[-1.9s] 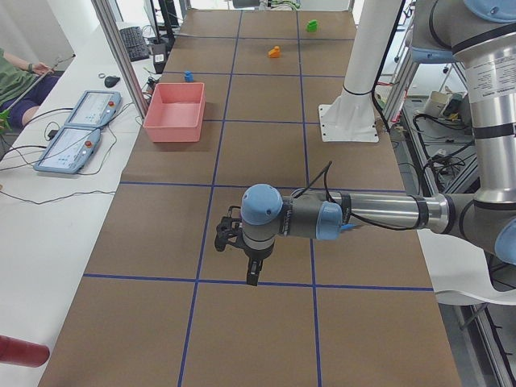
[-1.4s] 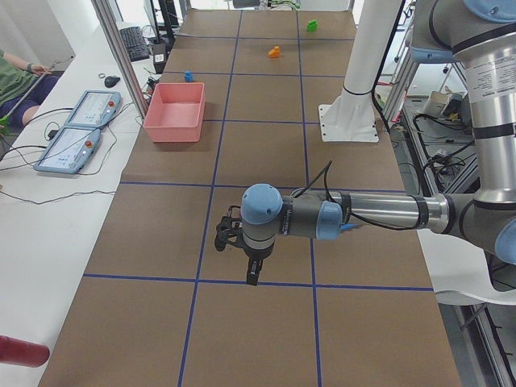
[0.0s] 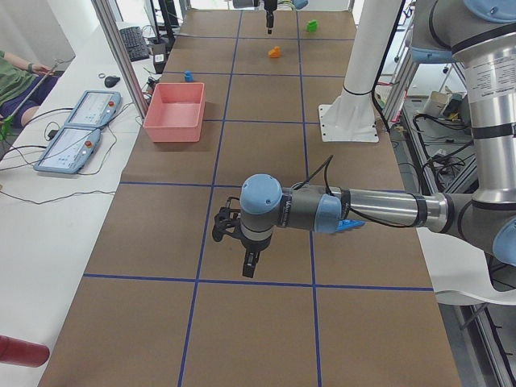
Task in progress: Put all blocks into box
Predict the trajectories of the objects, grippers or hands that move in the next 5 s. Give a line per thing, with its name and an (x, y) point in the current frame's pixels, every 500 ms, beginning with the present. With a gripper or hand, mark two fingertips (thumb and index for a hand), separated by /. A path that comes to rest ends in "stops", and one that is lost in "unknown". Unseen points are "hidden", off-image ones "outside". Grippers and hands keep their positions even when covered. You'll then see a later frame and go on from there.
orange block: (274, 52) (274, 52) (274, 52) (274, 52) (274, 52) (273, 52) (273, 52) (249, 55) (224, 58) (200, 62) (194, 75)
human hand on the left: (3, 118)/(2, 123) (4, 117)/(3, 122) (5, 116)/(4, 121) (5, 114)/(4, 119) (4, 111)/(2, 116) (6, 113)/(6, 119) (8, 115)/(10, 123) (8, 113)/(9, 120) (8, 112)/(8, 117) stops
robot's right gripper: (269, 34)/(268, 28) (274, 48)/(272, 41) (277, 51)/(275, 44) (278, 53)/(276, 45) (278, 54)/(276, 46) (277, 55)/(275, 48) (276, 53)/(275, 50) (263, 49)/(263, 46) (236, 52)/(236, 49) (202, 63)/(203, 59) (182, 77)/(183, 74)

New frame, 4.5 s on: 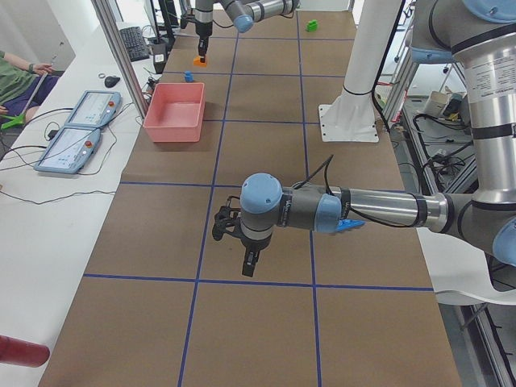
orange block: (200, 61) (194, 74) (188, 87) (183, 99) stops
robot's left gripper: (249, 271)/(257, 243) (249, 271)/(257, 243) (249, 269)/(257, 241) (249, 268)/(257, 240) (245, 264)/(253, 237) (221, 242)/(233, 216) (230, 223)/(245, 202) (239, 226)/(256, 210) (243, 231)/(260, 218) (245, 233)/(261, 222) (250, 229)/(256, 225)
robot's right gripper: (203, 62)/(204, 59) (182, 77)/(183, 73) (180, 90)/(182, 86) (182, 93)/(183, 88) (179, 93)/(182, 82) (174, 76)/(178, 65) (191, 57)/(193, 47) (222, 48)/(222, 39) (234, 44)/(233, 35) stops

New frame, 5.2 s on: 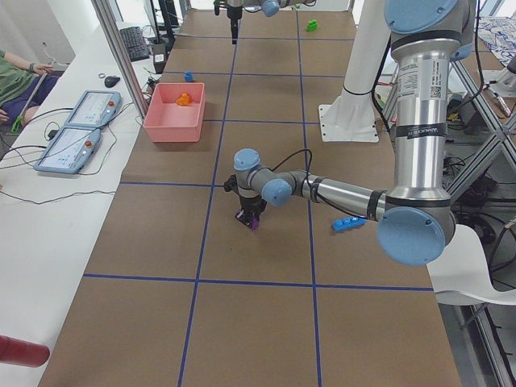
purple block: (252, 222) (235, 189) (217, 157) (196, 128) (186, 115) (187, 118) (188, 121) stops
robot's left gripper: (250, 226)/(256, 221) (243, 198)/(247, 191) (226, 159)/(228, 153) (205, 127)/(206, 122) (187, 114)/(188, 110) (181, 113)/(182, 109) (189, 115)/(190, 108) (189, 110)/(192, 98) (195, 129)/(201, 115) (206, 159)/(216, 144) (209, 161)/(218, 146)
robot's right gripper: (234, 44)/(233, 35) (234, 45)/(233, 36) (233, 45)/(233, 36) (233, 45)/(232, 36) (231, 50)/(229, 41) (231, 51)/(229, 42) (230, 53)/(228, 44) (223, 57)/(222, 48) (205, 65)/(205, 55) (191, 72)/(193, 62) (185, 78)/(189, 69)

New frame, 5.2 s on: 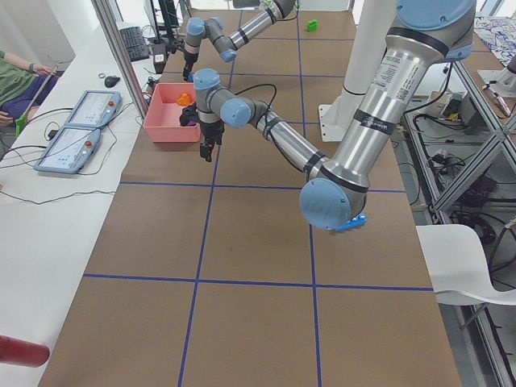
small blue block: (189, 77) (180, 70) (171, 64) (173, 75) (179, 93) (182, 102) (184, 105) (185, 107) stops
robot's left gripper: (209, 161)/(219, 146) (209, 162)/(219, 146) (209, 161)/(219, 146) (210, 160)/(219, 144) (210, 160)/(219, 144) (210, 160)/(219, 145) (210, 160)/(219, 144) (224, 170)/(232, 154) (245, 192)/(250, 175) (274, 206)/(278, 190) (308, 221)/(312, 206)
robot's right gripper: (186, 80)/(190, 71) (186, 79)/(188, 75) (173, 67)/(175, 64) (163, 67)/(166, 65) (177, 95)/(179, 91) (182, 103)/(185, 98) (180, 103)/(187, 93) (186, 85)/(192, 74) (215, 66)/(218, 56) (243, 49)/(244, 39) (258, 43)/(258, 33)

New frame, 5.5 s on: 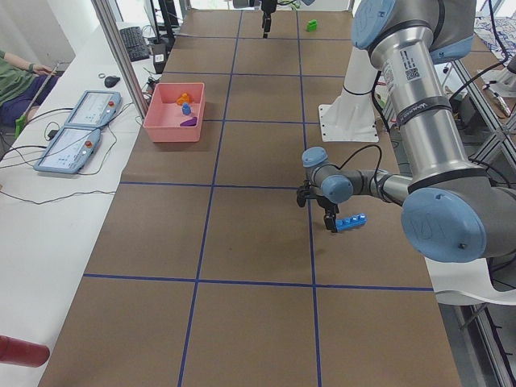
long blue block: (349, 223) (349, 223) (349, 223) (350, 223) (350, 223) (342, 207) (334, 189) (310, 163) (279, 132) (246, 103) (216, 88)
robot's left gripper: (333, 232)/(336, 214) (346, 228)/(343, 210) (352, 227)/(349, 210) (354, 226)/(353, 215) (355, 225)/(354, 218) (354, 217)/(354, 211) (344, 194)/(343, 188) (316, 164)/(315, 158) (285, 133)/(283, 126) (251, 98)/(249, 92) (219, 85)/(217, 79)

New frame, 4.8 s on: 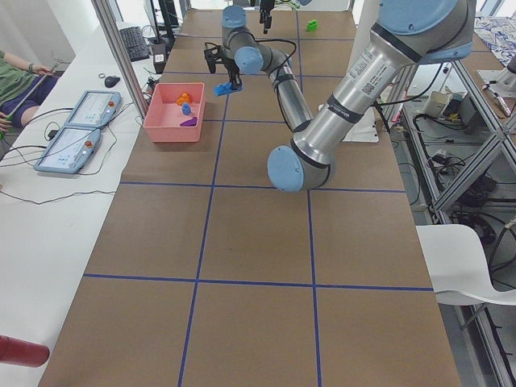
long blue block: (228, 88) (202, 87) (183, 95) (180, 101) (187, 114) stops
robot's left gripper: (234, 90)/(232, 84) (205, 85)/(203, 80) (187, 97)/(186, 92) (185, 104)/(184, 100) (189, 103)/(188, 95) (193, 100)/(192, 85) (209, 108)/(211, 94) (226, 147)/(232, 132) (221, 200)/(236, 185) (227, 237)/(244, 218) (228, 238)/(245, 219)
robot's right gripper: (265, 34)/(261, 24) (268, 30)/(263, 21) (270, 28)/(266, 20) (271, 27)/(267, 19) (271, 27)/(267, 19) (272, 27)/(268, 19) (280, 22)/(276, 15) (294, 18)/(290, 12) (302, 18)/(298, 11) (306, 23)/(300, 16) (312, 26)/(304, 20)

